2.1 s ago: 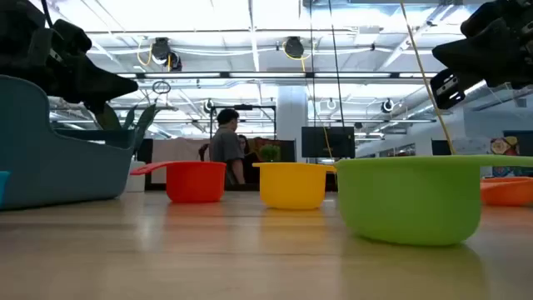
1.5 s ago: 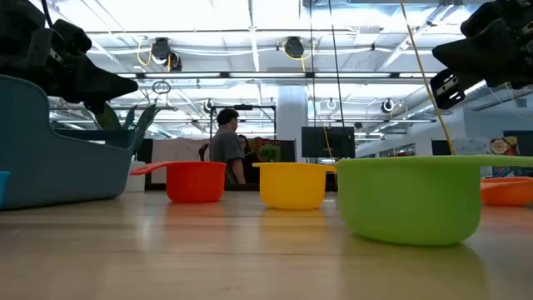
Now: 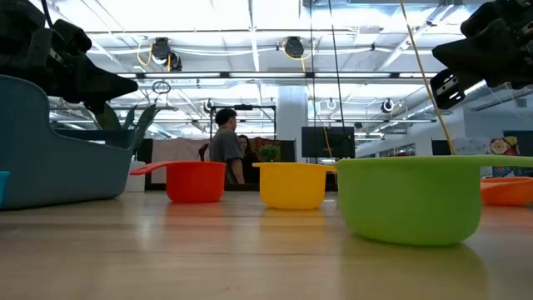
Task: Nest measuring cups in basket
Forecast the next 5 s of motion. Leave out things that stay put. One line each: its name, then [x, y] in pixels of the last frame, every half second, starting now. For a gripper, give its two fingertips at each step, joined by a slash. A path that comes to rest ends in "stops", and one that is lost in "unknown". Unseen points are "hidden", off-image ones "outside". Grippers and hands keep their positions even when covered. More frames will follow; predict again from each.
robot's left gripper: [138, 87]/[137, 86] [138, 87]/[137, 86] [138, 87]/[137, 86] [139, 76]/[138, 75] outside outside outside outside [165, 5]/outside stops
robot's right gripper: [437, 57]/[437, 57] [436, 55]/[436, 55] [436, 47]/[436, 47] [437, 26]/[437, 26] outside outside outside [240, 42]/[247, 52] [220, 95]/[231, 104] [213, 126]/[228, 135] [211, 138]/[228, 146]

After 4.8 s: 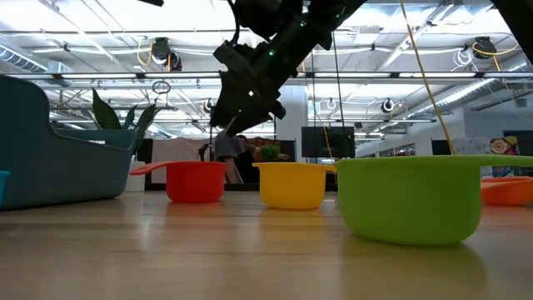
red measuring cup: [192, 180] [192, 180] [192, 180] [199, 178] [226, 171] [236, 174] [261, 177] [285, 179] [295, 175] [298, 179] [298, 182]
yellow measuring cup: [294, 185] [294, 185] [294, 185] [294, 185] [309, 185] [382, 184] [428, 184] stops
robot's right gripper: [213, 129]/[229, 138] [208, 144]/[225, 152] [206, 159]/[224, 166] [213, 164]/[231, 169] [232, 189]/[249, 190] [240, 187]/[240, 187] [269, 185]/[269, 185] [295, 196]/[295, 196] [304, 199]/[305, 198] [288, 158]/[297, 161] [351, 143]/[357, 139]

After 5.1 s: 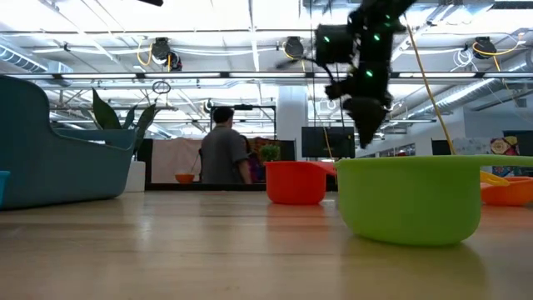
dark blue measuring cup: hidden hidden hidden hidden hidden hidden [361, 128] [328, 97] [306, 118] [302, 134] [299, 141]
robot's left gripper: [165, 4]/outside [167, 7]/outside [168, 15]/[164, 6] [168, 17]/[163, 6] [168, 17]/[164, 7] [167, 16]/[164, 7] [168, 16]/[164, 7] stops
robot's right gripper: [368, 150]/[373, 146] [384, 162]/[394, 158] [393, 165]/[404, 162] [395, 181]/[407, 179] [397, 183]/[404, 181] [409, 183]/[409, 183] [381, 153]/[381, 153] [326, 91]/[326, 91] [305, 112]/[305, 112] [302, 130]/[302, 130] [299, 131]/[299, 131]

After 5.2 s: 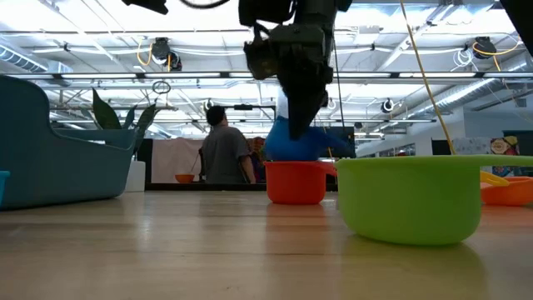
yellow measuring cup: [429, 184] [431, 184] [431, 184] [431, 184] [431, 184] [428, 176] [421, 161] [415, 147] [364, 127] [318, 127] [308, 137]
dark blue measuring cup: [298, 144] [306, 152] [303, 174] stops
robot's right gripper: [298, 142]/[298, 142] [308, 149]/[308, 150] [299, 143]/[303, 148] [344, 91]/[345, 97] [417, 141]/[410, 141] [411, 166]/[404, 165] [419, 189]/[413, 187] [431, 176]/[431, 176] [343, 112]/[343, 112] [305, 125]/[305, 125] [312, 145]/[312, 145]

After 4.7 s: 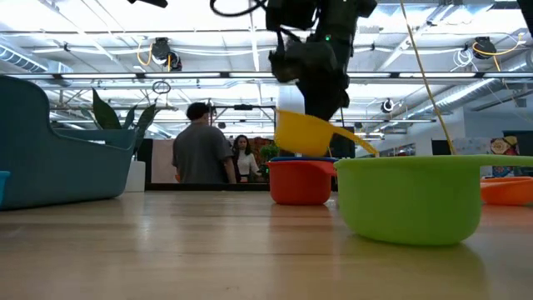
yellow measuring cup: [308, 134] [308, 139] [308, 143] [307, 147] [306, 152] [306, 155] [306, 156] [306, 159] [305, 170] stops
robot's left gripper: [169, 6]/outside [169, 6]/outside [169, 7]/outside [167, 8]/outside [167, 9]/outside [167, 8]/outside [167, 8]/outside [167, 9]/outside [167, 8]/outside [179, 12]/outside [182, 20]/[166, 3]
robot's right gripper: [312, 141]/[312, 141] [312, 145]/[312, 145] [315, 146]/[316, 147] [305, 142]/[309, 145] [281, 131]/[289, 138] [278, 131]/[285, 136] [292, 123]/[297, 128] [285, 146]/[291, 150] [300, 132]/[305, 136] [359, 176]/[361, 173] [363, 182]/[364, 180]

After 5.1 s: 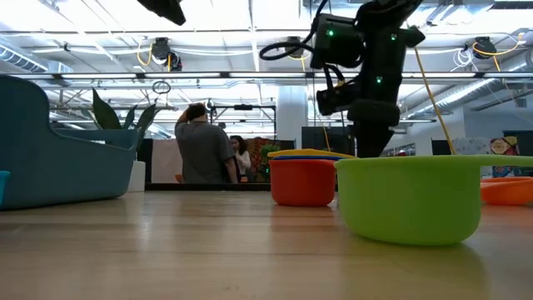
yellow measuring cup: [305, 170] [305, 170] [317, 170] stops
dark blue measuring cup: [305, 175] [305, 175] [314, 175] stops
robot's left gripper: [185, 23]/[171, 10] [202, 27]/[202, 26] [213, 41]/[212, 41] [196, 105]/[195, 105] [211, 106]/[211, 106] [222, 120]/[221, 120] [227, 139]/[227, 139] [227, 179]/[226, 179] [246, 165]/[245, 165] [255, 156]/[255, 156] [260, 170]/[259, 170]
robot's right gripper: [362, 180]/[363, 178] [359, 170]/[360, 170] [359, 180]/[361, 183] [351, 162]/[354, 168] [362, 164]/[365, 169] [383, 171]/[383, 171] [373, 165]/[373, 165] [385, 179]/[385, 179] [372, 178]/[372, 178] [367, 178]/[367, 178] [361, 183]/[361, 183]

